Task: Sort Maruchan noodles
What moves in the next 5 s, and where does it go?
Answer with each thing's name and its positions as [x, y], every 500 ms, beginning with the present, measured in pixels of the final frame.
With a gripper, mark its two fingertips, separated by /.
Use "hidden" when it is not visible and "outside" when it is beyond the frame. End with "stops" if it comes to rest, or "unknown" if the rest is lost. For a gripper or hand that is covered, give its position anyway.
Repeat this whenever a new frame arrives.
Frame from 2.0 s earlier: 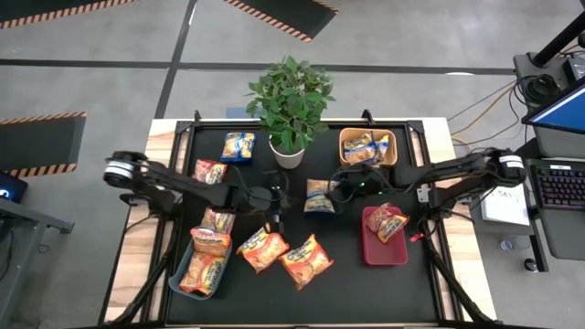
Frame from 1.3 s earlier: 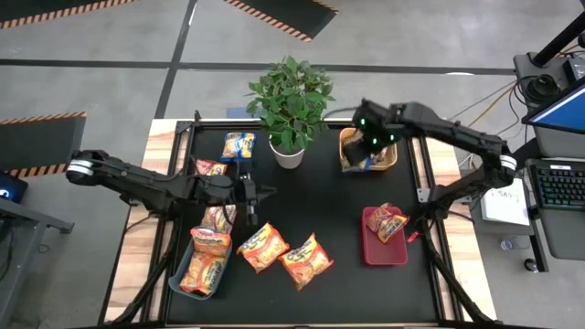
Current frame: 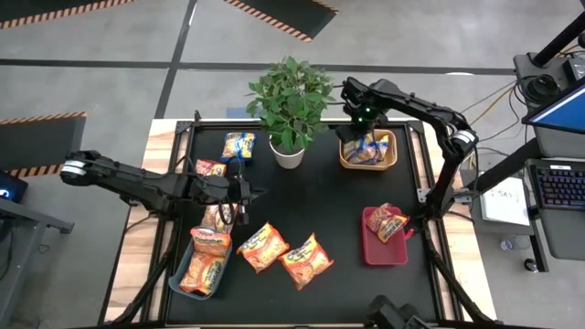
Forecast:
left gripper: [268, 189]/[268, 192] [268, 189]/[268, 192] [268, 189]/[268, 192] [268, 189]/[268, 192] [267, 189]/[267, 192] [266, 189]/[266, 192] [260, 181]/[261, 184] [254, 173]/[256, 175] [240, 153]/[255, 160] [229, 144]/[255, 156] [227, 144]/[254, 156]
right gripper: [352, 142]/[359, 144] [351, 141]/[360, 144] [349, 141]/[361, 143] [346, 140]/[362, 142] [342, 138]/[357, 143] [345, 163]/[355, 171] [346, 175]/[352, 181] [347, 187]/[349, 192] [353, 186]/[353, 190] stops

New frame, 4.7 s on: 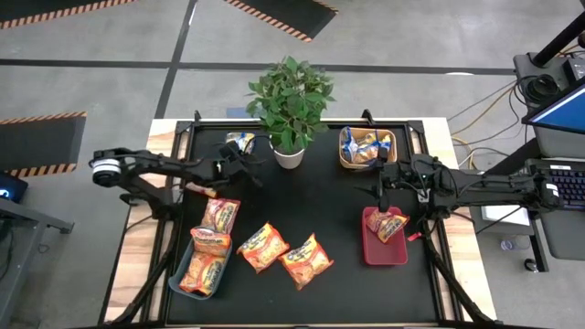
blue noodle packet: [239, 146] [239, 146] [239, 146] [236, 145] [237, 144] [248, 152] [278, 180] [293, 195] [299, 203] stops
left gripper: [228, 144]/[255, 156] [227, 144]/[254, 155] [227, 144]/[253, 155] [229, 146]/[246, 152] [232, 145]/[244, 151] [244, 153]/[253, 160] [275, 177]/[278, 186] [290, 191]/[291, 200] [295, 198]/[294, 208] [292, 200]/[290, 210] [290, 200]/[288, 211]

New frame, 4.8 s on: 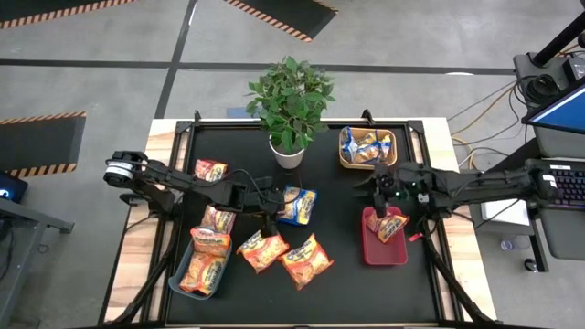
left gripper: [291, 200]/[289, 210] [289, 201]/[287, 211] [287, 202]/[286, 212] [286, 203]/[285, 213] [287, 203]/[285, 213] [287, 205]/[285, 214] [287, 206]/[284, 215] [287, 206]/[284, 215] [286, 206]/[284, 217] [284, 203]/[284, 220] [277, 202]/[278, 215]
right gripper: [352, 186]/[354, 196] [337, 187]/[342, 201] [321, 189]/[330, 206] [305, 183]/[321, 197] [295, 185]/[316, 200] [292, 189]/[314, 205] [292, 190]/[314, 206] [294, 192]/[313, 208] [295, 196]/[309, 208] [297, 201]/[306, 208] [304, 188]/[311, 194]

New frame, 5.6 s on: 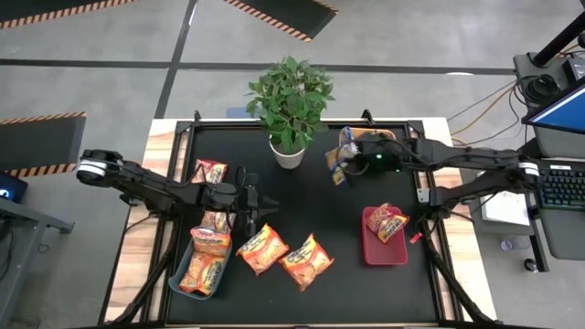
blue noodle packet: [341, 164] [355, 149] [359, 147] [360, 149] [362, 150] stops
right gripper: [343, 162]/[348, 168] [354, 149]/[358, 156] [357, 147]/[362, 154] [358, 148]/[364, 154] [360, 150]/[366, 155] [362, 149]/[369, 154] [362, 148]/[370, 154] [359, 147]/[368, 156] [357, 146]/[367, 156] [355, 145]/[363, 156] [355, 155]/[361, 160]

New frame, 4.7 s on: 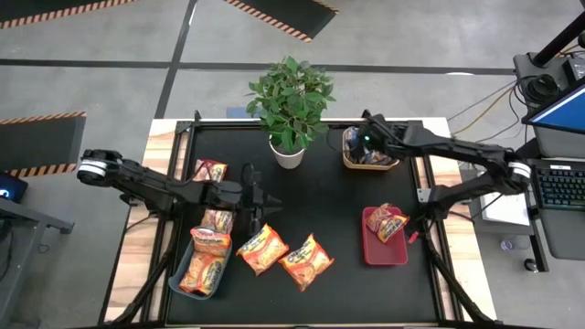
orange noodle packet: [262, 249] [262, 249] [262, 249] [262, 249] [262, 250] [263, 250] [268, 240] [276, 224] [281, 218] [286, 213] [290, 210]
left gripper: [282, 202]/[281, 210] [274, 219]/[269, 227] [272, 233]/[261, 243] [275, 242]/[257, 256] [274, 245]/[257, 257] [272, 247]/[259, 256] [274, 238]/[265, 246] [280, 223]/[273, 231] [282, 218]/[277, 227] [285, 214]/[280, 222] [284, 210]/[281, 218]
right gripper: [353, 143]/[359, 156] [356, 162]/[363, 162] [355, 176]/[360, 171] [354, 174]/[358, 170] [353, 175]/[358, 171] [352, 177]/[356, 174] [351, 177]/[356, 174] [347, 180]/[351, 177] [336, 185]/[338, 186] [325, 191]/[326, 195] [314, 191]/[317, 200]

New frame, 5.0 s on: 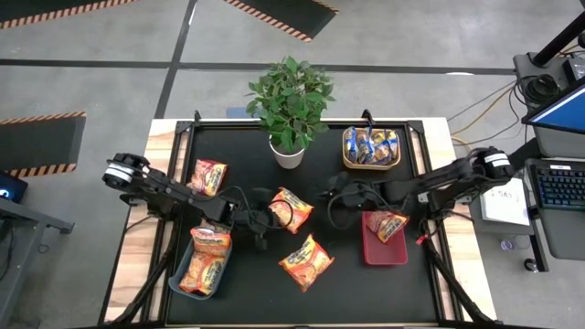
left gripper: [284, 210]/[281, 218] [282, 210]/[280, 218] [281, 210]/[279, 218] [279, 210]/[277, 218] [279, 210]/[278, 217] [278, 209]/[278, 217] [276, 205]/[278, 217] [274, 199]/[278, 214] [278, 200]/[279, 216] [282, 205]/[284, 228] [286, 209]/[287, 223]
right gripper: [314, 191]/[317, 200] [307, 185]/[315, 203] [300, 186]/[311, 207] [291, 192]/[305, 212] [288, 195]/[301, 213] [289, 200]/[297, 211] [289, 203]/[295, 210] [294, 207]/[298, 214] [297, 214]/[298, 222] stops

